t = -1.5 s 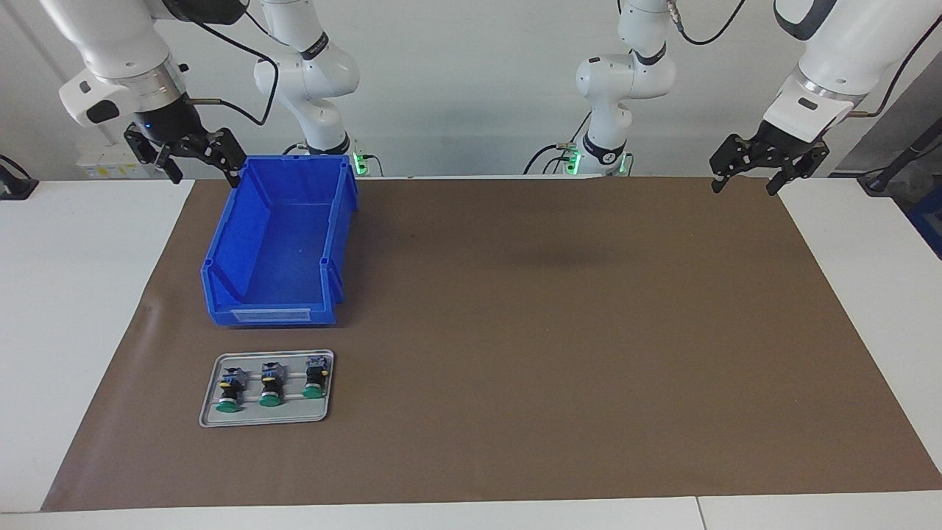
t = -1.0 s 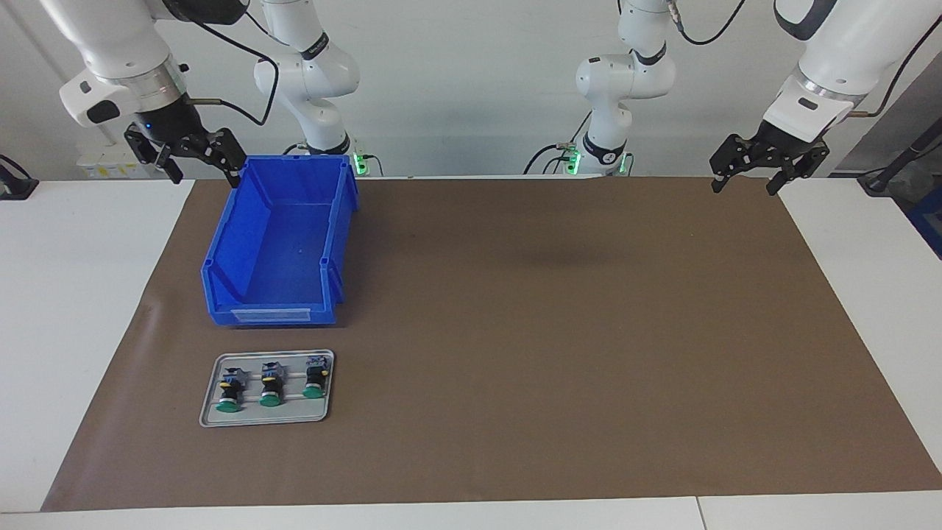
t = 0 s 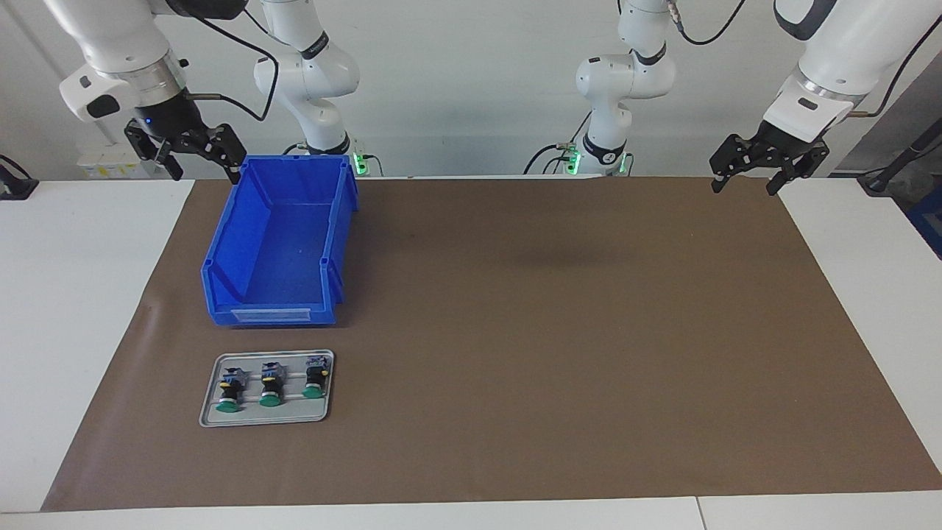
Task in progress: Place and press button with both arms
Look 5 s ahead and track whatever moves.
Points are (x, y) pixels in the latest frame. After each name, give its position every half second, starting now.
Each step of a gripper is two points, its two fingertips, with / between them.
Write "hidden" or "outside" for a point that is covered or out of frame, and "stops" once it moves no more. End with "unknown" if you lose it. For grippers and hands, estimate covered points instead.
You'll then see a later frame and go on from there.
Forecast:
green-capped push button: (271, 384) (271, 384) (271, 384) (271, 384) (271, 384) (271, 384) (320, 366) (379, 344) (443, 320) (500, 299) (506, 296)
robot's right gripper: (181, 180)/(235, 184) (185, 234)/(238, 237) (208, 342)/(258, 345) (242, 382)/(288, 383) (247, 382)/(291, 380) (264, 385)/(282, 384) (272, 371)/(287, 375) (342, 348)/(349, 360) (455, 309)/(460, 321) (513, 291)/(516, 302) (504, 293)/(507, 303)

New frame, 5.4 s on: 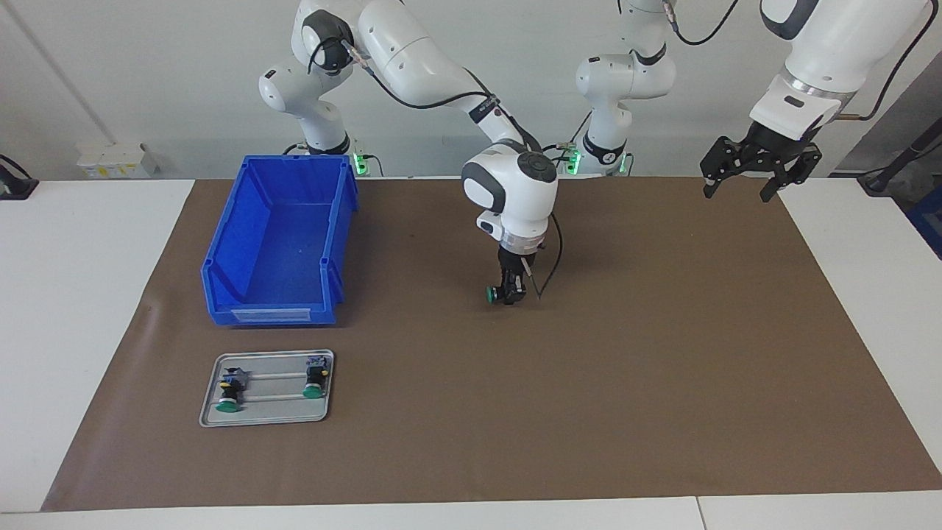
green-capped push button: (505, 296) (505, 296) (505, 296) (505, 296) (505, 296) (505, 296) (505, 296) (505, 296) (505, 296) (514, 299) (556, 299)
robot's left gripper: (710, 194)/(764, 197) (706, 200)/(762, 210) (671, 213)/(723, 236) (582, 253)/(616, 286) (526, 262)/(547, 295) (498, 272)/(514, 305) (483, 276)/(496, 307) (482, 283)/(493, 310) (489, 293)/(494, 307) (491, 295)/(498, 309) (531, 287)/(541, 302)
robot's right gripper: (505, 288)/(509, 306) (493, 280)/(508, 309) (399, 272)/(424, 301) (266, 257)/(301, 281) (182, 224)/(232, 235) (189, 210)/(240, 219) (190, 201)/(242, 207) (190, 197)/(242, 203) (180, 188)/(233, 196) stops

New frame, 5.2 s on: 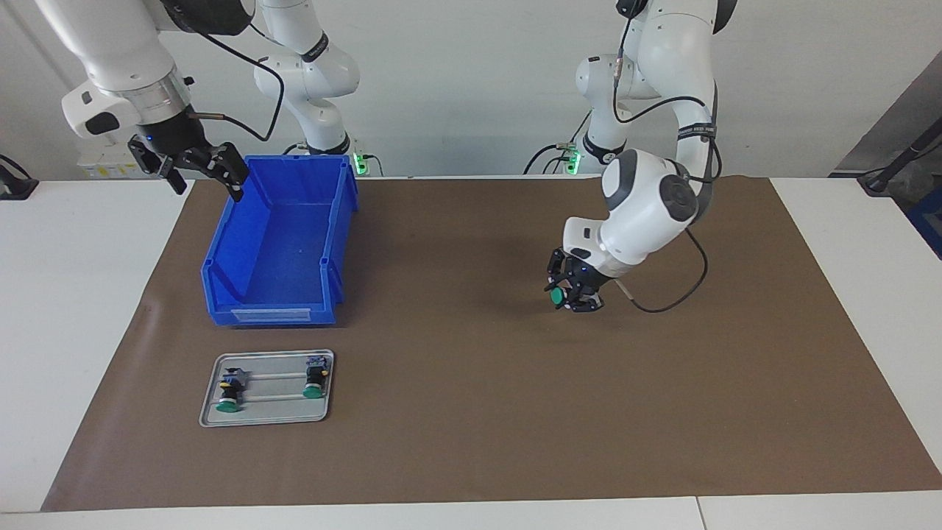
robot's left gripper: (550, 292)/(560, 307) (573, 298)/(583, 314) (564, 294)/(574, 310) (556, 287)/(566, 302) (555, 280)/(564, 295) (555, 272)/(572, 299) (566, 271)/(583, 298) (590, 272)/(610, 299) (594, 272)/(615, 297) (600, 266)/(626, 295) (598, 262)/(630, 285)

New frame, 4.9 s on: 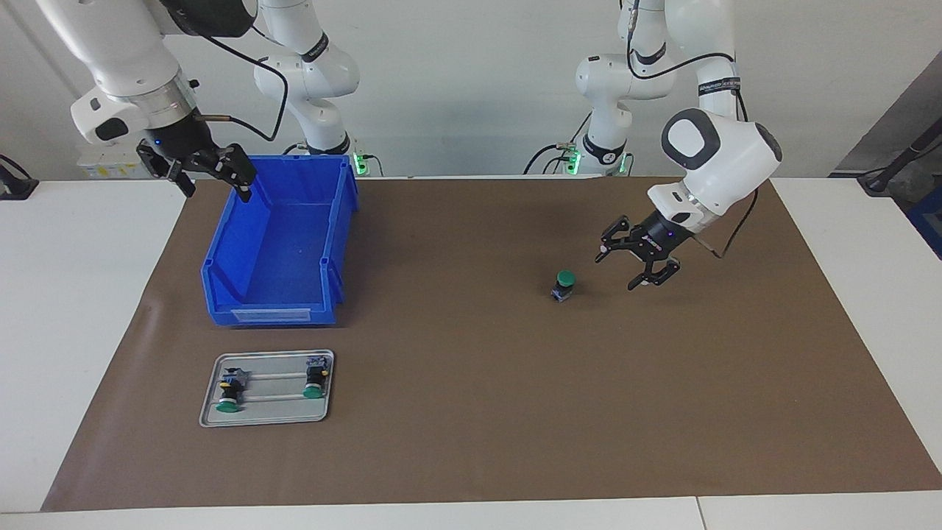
robot's left gripper: (599, 262)/(629, 287) (582, 263)/(608, 278) (583, 270)/(583, 270) (569, 276)/(569, 276) (566, 279)/(567, 279) (578, 263)/(578, 263) (649, 253)/(651, 254) (707, 229)/(747, 235) (733, 207)/(786, 215) (721, 198)/(774, 203) (705, 192)/(757, 197)
robot's right gripper: (193, 193)/(245, 198) (193, 193)/(245, 198) (193, 193)/(245, 198) (193, 193)/(245, 198) (193, 193)/(245, 198) (197, 194)/(250, 198) (199, 200)/(253, 203) (311, 211)/(364, 208) (453, 246)/(501, 240) (526, 267)/(568, 257) (542, 289)/(579, 275)

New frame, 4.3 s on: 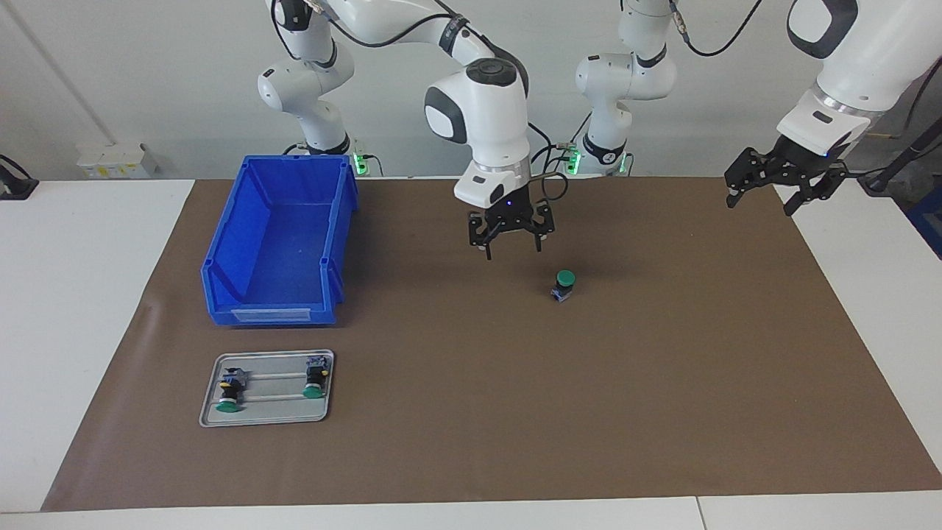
green-capped push button: (564, 286) (564, 286) (564, 286) (564, 286) (563, 286) (562, 288) (514, 287) (394, 283) (297, 272) (269, 278) (272, 280)
robot's left gripper: (731, 201)/(784, 207) (708, 193)/(760, 198) (706, 193)/(758, 197) (708, 192)/(761, 197) (718, 190)/(770, 194) stops
robot's right gripper: (507, 260)/(551, 252) (539, 289)/(577, 276) (546, 287)/(582, 273) (548, 292)/(582, 276) (549, 293)/(575, 280) (557, 293)/(572, 285) (534, 288)/(552, 282) (397, 293)/(421, 290) (277, 272)/(300, 268) (263, 284)/(283, 280) (268, 285)/(286, 280)

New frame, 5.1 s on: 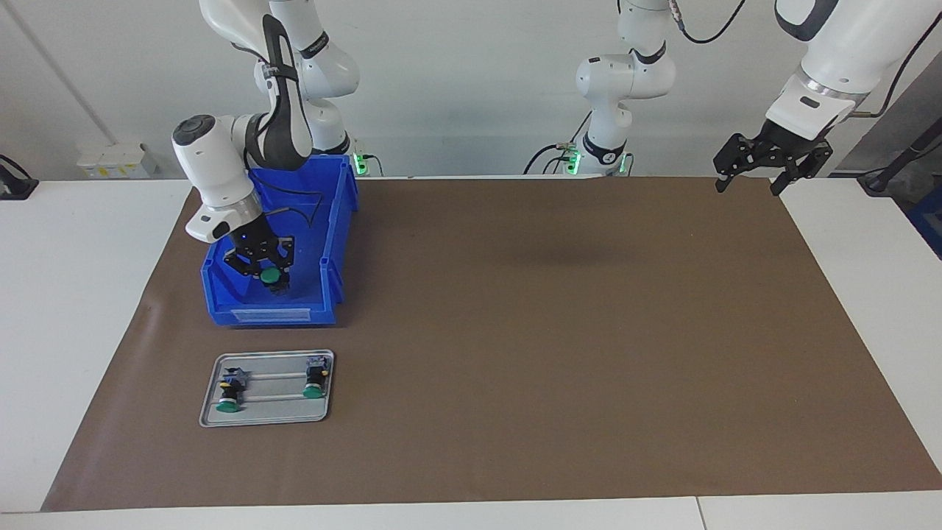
robot's right gripper: (270, 285)/(288, 280) (273, 290)/(291, 286) (264, 289)/(298, 282) (264, 285)/(305, 277) (247, 270)/(292, 268) (205, 220)/(255, 223) (192, 194)/(243, 198) (190, 189)/(242, 193) (179, 180)/(234, 185) stops

